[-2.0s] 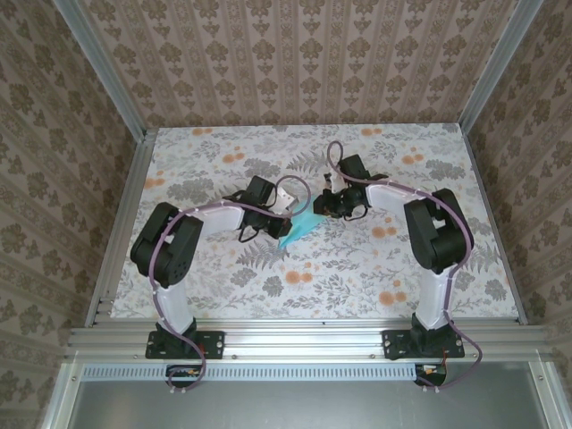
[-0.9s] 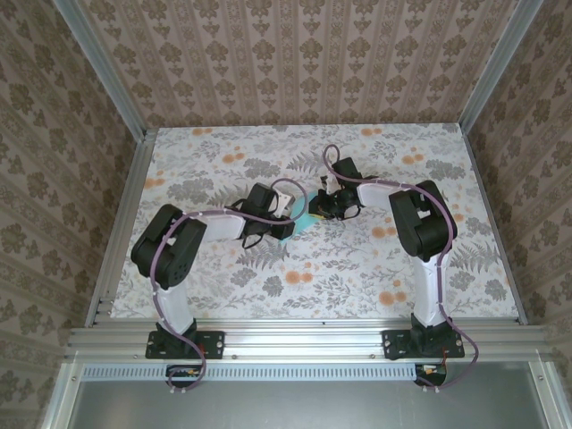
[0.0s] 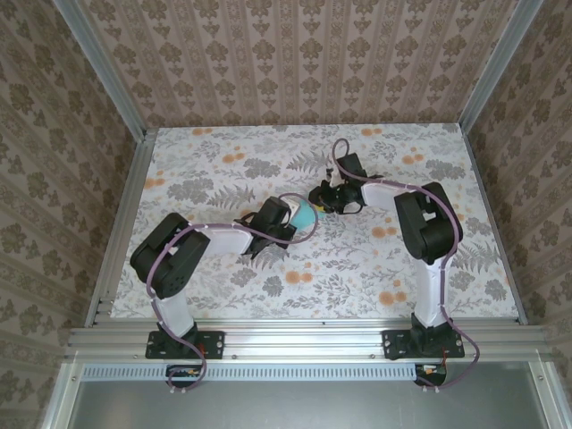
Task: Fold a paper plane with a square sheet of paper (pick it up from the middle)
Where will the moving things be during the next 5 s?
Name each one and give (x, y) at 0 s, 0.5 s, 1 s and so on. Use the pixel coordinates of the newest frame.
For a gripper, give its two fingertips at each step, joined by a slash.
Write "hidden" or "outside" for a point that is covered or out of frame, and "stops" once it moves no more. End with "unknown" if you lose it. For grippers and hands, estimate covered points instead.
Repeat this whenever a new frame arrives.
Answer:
robot's left gripper: (286, 228)/(287, 228) (287, 227)/(287, 227) (290, 225)/(290, 225) (290, 225)/(290, 225) (290, 225)/(291, 225) (291, 225)/(291, 225) (291, 225)/(291, 225) (291, 225)/(291, 225) (285, 221)/(294, 231) (268, 210)/(279, 215) (286, 219)/(291, 219)
robot's right gripper: (308, 203)/(311, 205) (301, 193)/(304, 197) (304, 207)/(307, 209) (309, 213)/(312, 215) (311, 211)/(315, 213) (306, 201)/(309, 204) (305, 207)/(308, 209) (309, 213)/(312, 215) stops

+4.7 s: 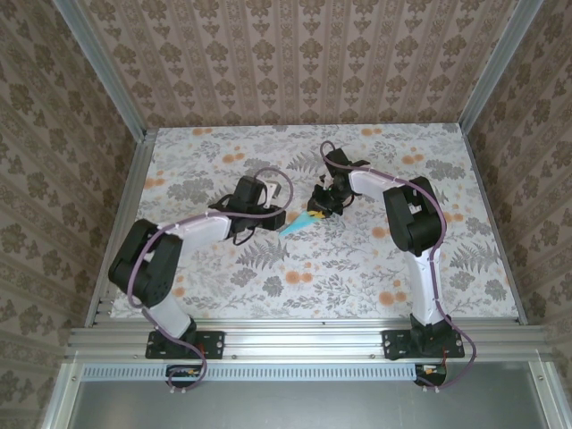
robot's left gripper: (276, 215)/(282, 216) (289, 215)/(294, 215) (294, 221)/(295, 221) (296, 223)/(297, 223) (298, 223)/(298, 223) (298, 223)/(298, 223) (299, 223)/(299, 223) (299, 222)/(299, 222) (299, 223)/(299, 223) (299, 224)/(300, 224) (301, 212)/(302, 212)
robot's right gripper: (310, 213)/(313, 215) (310, 213)/(313, 214) (310, 212)/(313, 214) (310, 211)/(313, 213) (311, 198)/(313, 200) (302, 209)/(303, 209) (307, 206)/(308, 206) (318, 192)/(319, 193) (308, 193)/(309, 194) (307, 204)/(309, 204) (305, 207)/(306, 207)

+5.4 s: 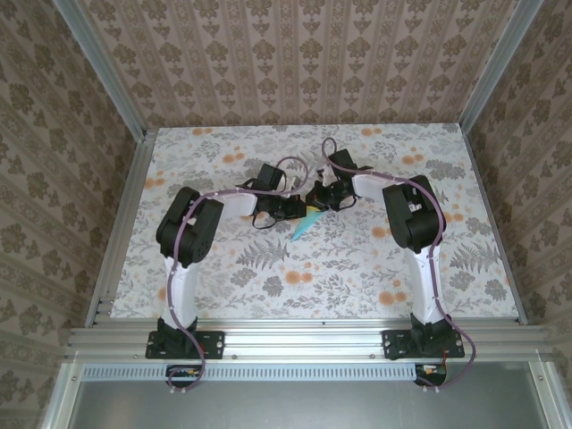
robot's left gripper: (305, 215)/(306, 214) (303, 224)/(304, 224) (299, 230)/(299, 230) (301, 231)/(301, 231) (298, 238)/(299, 238) (297, 246)/(298, 246) (295, 256)/(295, 257) (286, 241)/(294, 242) (304, 209)/(319, 217) (301, 208)/(315, 217) (308, 211)/(308, 211)
robot's right gripper: (305, 207)/(305, 208) (305, 209)/(306, 209) (304, 211)/(305, 211) (304, 215)/(305, 215) (305, 215)/(306, 215) (305, 217)/(306, 218) (305, 217)/(306, 217) (310, 181)/(320, 188) (359, 197)/(377, 213) (373, 201)/(390, 218) (369, 202)/(385, 218)

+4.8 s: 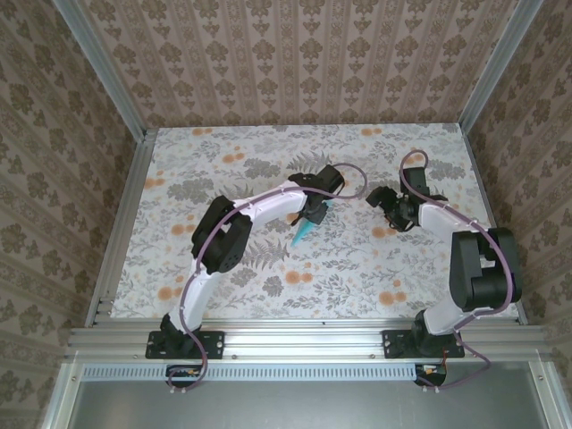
turquoise paper plane: (312, 216) (306, 215) (303, 217) (301, 219) (299, 221) (301, 221) (314, 211) (336, 192) stops
robot's left gripper: (305, 209)/(311, 213) (300, 209)/(300, 209) (296, 208)/(296, 208) (293, 215)/(293, 215) (290, 217)/(290, 217) (287, 217)/(288, 217) (264, 212)/(277, 203) (245, 218)/(261, 208) (237, 220)/(256, 209) (175, 195)/(205, 182) (158, 215)/(190, 209)
robot's right gripper: (371, 202)/(388, 218) (359, 206)/(374, 219) (325, 222)/(343, 228) (301, 226)/(317, 228) (297, 221)/(305, 222) (301, 219)/(304, 219) (317, 206)/(317, 206) (338, 190)/(339, 189) (335, 186)/(343, 186) (378, 162)/(413, 170) (397, 198)/(430, 204)

